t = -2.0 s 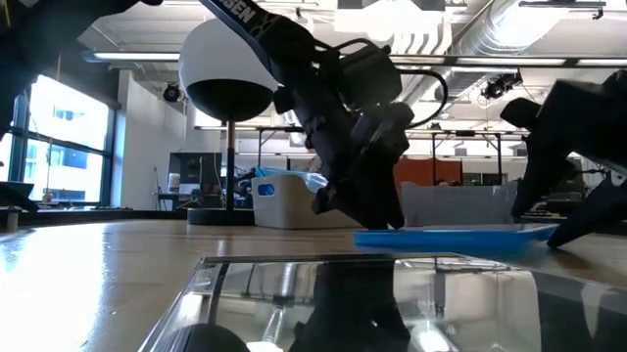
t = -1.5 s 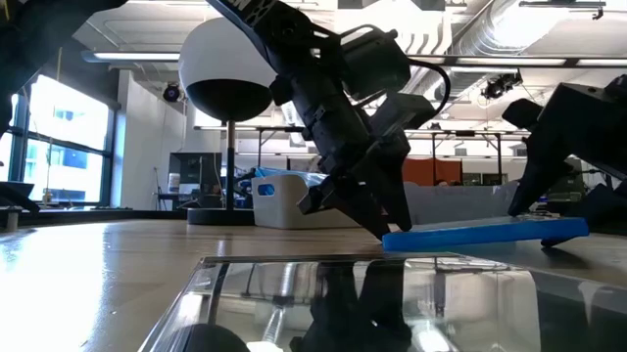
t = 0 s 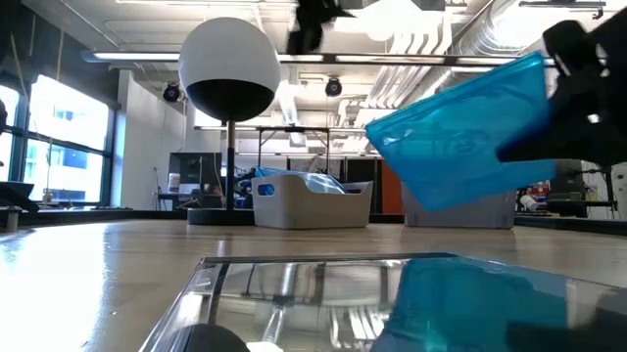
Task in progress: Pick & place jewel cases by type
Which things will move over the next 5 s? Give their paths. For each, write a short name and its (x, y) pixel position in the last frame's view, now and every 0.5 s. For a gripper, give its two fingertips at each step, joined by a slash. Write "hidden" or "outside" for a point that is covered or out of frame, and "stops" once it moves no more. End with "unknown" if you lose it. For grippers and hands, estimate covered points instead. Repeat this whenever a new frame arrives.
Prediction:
blue translucent jewel case: (462, 132) (381, 107) (339, 112) (336, 144) (331, 163) (318, 174) (310, 181) (304, 188) stops
right gripper: (500, 150)/(498, 157) (411, 116)/(409, 122) (362, 112)/(361, 118) (354, 136)/(356, 141) (341, 141)/(346, 147) (319, 119)/(329, 127) (331, 96)/(350, 98) (345, 84)/(371, 81) (349, 96)/(371, 93) (347, 96)/(369, 94) (344, 94)/(365, 92)

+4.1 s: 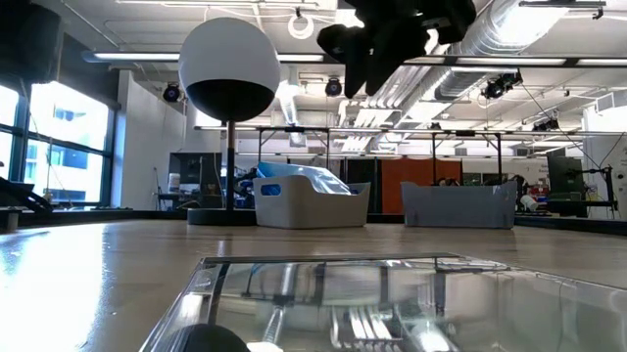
clear jewel case with black tray: hidden hidden hidden (49, 250) (160, 240) (178, 240) (178, 240) (190, 240) (201, 240) (207, 240) (208, 237)
left gripper: outside outside outside (96, 238)/(103, 232) (218, 228)/(231, 224) (208, 186)/(227, 178) (123, 203)/(146, 198) (141, 217)/(163, 210) (159, 230)/(180, 222) (166, 232)/(186, 223) (164, 231)/(185, 221)
right gripper: (349, 98)/(370, 95) (347, 96)/(368, 94) (343, 94)/(364, 92) (342, 82)/(366, 75) (369, 127)/(399, 119) (309, 166)/(325, 178) (283, 152)/(304, 166) (281, 182)/(300, 201) (279, 213)/(297, 236) (282, 220)/(301, 244) (285, 209)/(305, 236)

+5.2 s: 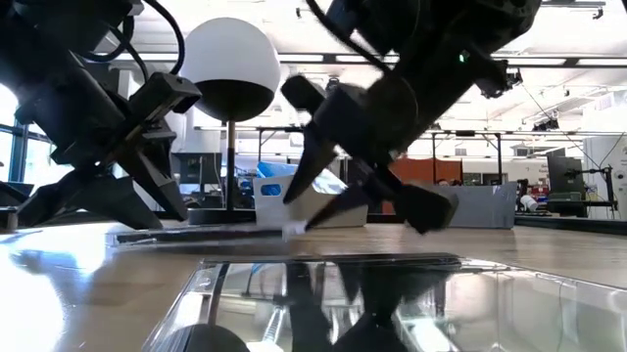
clear jewel case with black tray: (208, 235) (238, 227) (257, 222) (246, 217) (234, 208) (262, 219) (291, 239) (314, 251) (321, 251) (335, 249) (356, 238)
clear jewel case with black tray: (382, 308) (382, 308) (382, 308) (394, 309) (408, 310) stops
left gripper: (162, 230)/(184, 220) (186, 198)/(211, 191) (208, 184)/(232, 172) (193, 203)/(218, 190) (173, 221)/(199, 210) (192, 224)/(219, 214) (213, 232)/(245, 224) (227, 235)/(263, 228) (228, 233)/(267, 227) (238, 230)/(276, 223) (254, 225)/(289, 211)
right gripper: (286, 202)/(306, 230) (309, 214)/(336, 241) (329, 215)/(360, 245) (327, 186)/(356, 215) (323, 152)/(351, 179) (361, 155)/(404, 187) (406, 165)/(466, 205) (421, 172)/(490, 218) (415, 190)/(481, 236) (423, 210)/(491, 253) (406, 198)/(481, 232)

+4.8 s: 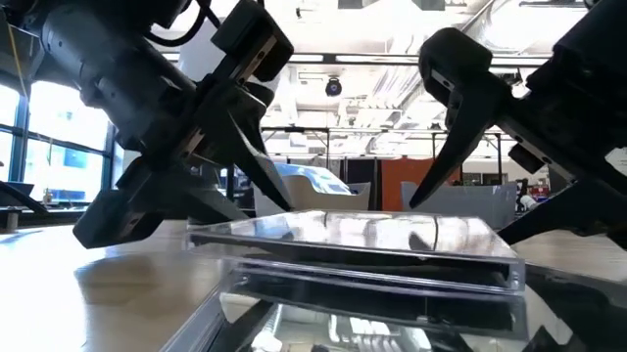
clear jewel case with black tray: (357, 245) (355, 228) (381, 172) (410, 125) (425, 102) (424, 94) (436, 63) (447, 50) (454, 111) (459, 194) (460, 214)
left gripper: (255, 224)/(291, 210) (252, 228)/(287, 213) (281, 216)/(307, 185) (307, 200)/(321, 154) (344, 136)/(346, 93) (360, 73)/(364, 41) outside outside outside (313, 0)/(306, 0) (313, 0)/(306, 0)
right gripper: (411, 206)/(485, 244) (399, 187)/(475, 213) (410, 145)/(426, 183) (425, 111)/(402, 155) (437, 99)/(421, 130) (444, 93)/(437, 113) (459, 72)/(461, 89) (469, 63)/(477, 77) (458, 99)/(463, 111) (451, 137)/(456, 140) (433, 141)/(436, 146)

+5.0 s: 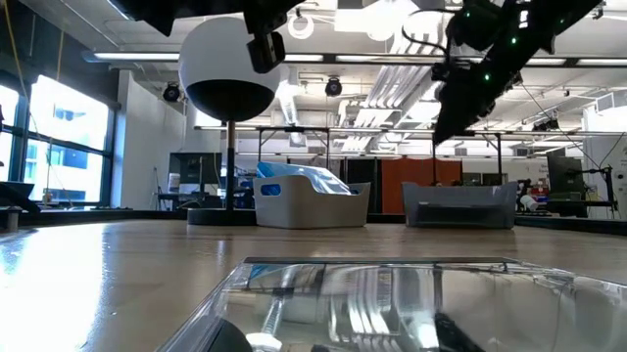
clear jewel case with black tray: (408, 310) (408, 310) (408, 310) (377, 308) (324, 259) (327, 248) (334, 247) stops
left gripper: (313, 0)/(306, 0) (280, 35)/(274, 0) (281, 46)/(282, 12) (202, 37)/(181, 20) (193, 164)/(206, 139) (237, 205)/(256, 186) (290, 179)/(306, 158) (308, 154)/(324, 129) (319, 140)/(333, 112) (321, 138)/(335, 109) (324, 134)/(337, 105)
right gripper: (433, 141)/(436, 146) (427, 99)/(430, 105) (509, 106)/(586, 99) (428, 256)/(511, 280) (342, 225)/(367, 242) (414, 209)/(449, 229) outside outside outside outside outside

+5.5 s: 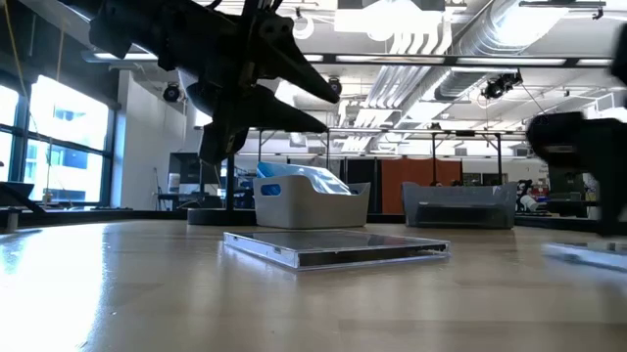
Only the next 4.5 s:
clear jewel case with black tray: (334, 247) (319, 246) (319, 246) (311, 246) (302, 245) (301, 244) (320, 245) (341, 237) (344, 231) (349, 217)
jewel case with dark insert: (607, 256) (537, 255) (541, 256) (541, 256) (541, 256) (541, 256) (545, 256) (555, 256) stops
left gripper: (327, 129)/(339, 100) (282, 190)/(298, 171) (273, 210)/(290, 198) (275, 213)/(292, 200) (277, 216)/(294, 202) (258, 227)/(279, 219) (268, 234)/(289, 225) (287, 235)/(304, 223) (287, 233)/(305, 222) (280, 228)/(299, 214)
right gripper: (605, 237)/(625, 244) (457, 224)/(490, 243) (388, 166)/(419, 182) (367, 195)/(395, 217) (346, 223)/(370, 252) (343, 229)/(367, 259) (352, 226)/(380, 260) (362, 203)/(394, 242) (366, 193)/(404, 232) (398, 170)/(435, 198)

